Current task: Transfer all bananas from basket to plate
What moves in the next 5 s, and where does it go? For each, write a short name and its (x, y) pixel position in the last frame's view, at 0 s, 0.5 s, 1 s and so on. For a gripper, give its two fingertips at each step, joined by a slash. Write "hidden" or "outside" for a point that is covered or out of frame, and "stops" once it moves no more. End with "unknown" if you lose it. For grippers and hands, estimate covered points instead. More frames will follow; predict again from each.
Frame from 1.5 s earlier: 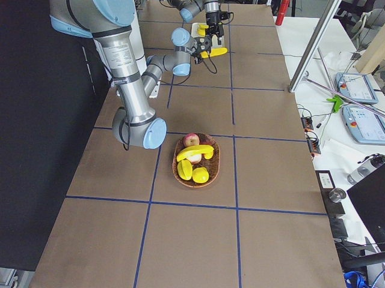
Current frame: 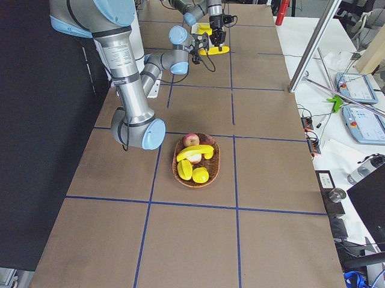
yellow banana: (215, 51) (214, 44) (213, 37) stops
yellow banana: (194, 151) (194, 151) (194, 151) (194, 151) (194, 151) (194, 151) (194, 151) (194, 151) (194, 151) (195, 149) (196, 143)
robot's left gripper: (217, 54)/(220, 53) (223, 44)/(226, 44) (215, 37)/(217, 38) (212, 33)/(213, 35) (213, 30)/(216, 34) (209, 28)/(214, 32) stops
robot's right gripper: (199, 45)/(200, 60) (202, 51)/(203, 66) (210, 58)/(210, 73) (214, 61)/(213, 76) (216, 70)/(216, 85) (214, 98)/(215, 112) (203, 124)/(207, 139) (196, 138)/(200, 152) (191, 145)/(196, 158) (190, 150)/(193, 159) (191, 145)/(193, 150)

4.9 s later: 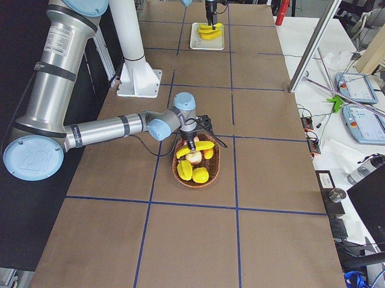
yellow banana: (195, 148) (204, 119) (213, 91) (214, 71) (206, 60) (203, 57) (203, 55) (204, 54) (207, 54) (210, 53) (211, 45)
robot's left gripper: (210, 27)/(213, 31) (210, 29)/(213, 33) (209, 37)/(214, 39) (211, 42)/(216, 40) (207, 49)/(210, 46) (206, 55)/(210, 52) (205, 57)/(208, 54) (203, 60)/(205, 58) (204, 60)/(206, 59) (215, 56)/(217, 57) (212, 45)/(213, 46)
robot's right gripper: (190, 146)/(192, 152) (200, 127)/(202, 133) (213, 88)/(213, 94) (205, 66)/(205, 72) (197, 57)/(198, 63) (195, 54)/(196, 60) (194, 53)/(195, 60) (194, 53)/(195, 59) (193, 48)/(195, 62) (193, 49)/(195, 64) (207, 61)/(208, 76)

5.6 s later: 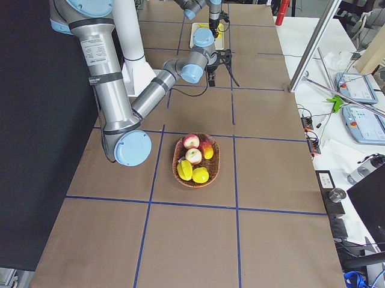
robot's left gripper: (212, 40)/(213, 42) (215, 32)/(218, 38) (218, 19)/(219, 25) (219, 1)/(219, 7) outside/(211, 1) stops
robot's right gripper: (213, 70)/(214, 85) (215, 75)/(215, 90) (218, 96)/(221, 111) (227, 128)/(232, 145) (230, 148)/(235, 166) (226, 161)/(230, 180) (224, 170)/(225, 191) (215, 182)/(212, 204) (213, 183)/(210, 206) (211, 187)/(209, 209) (210, 189)/(208, 212)

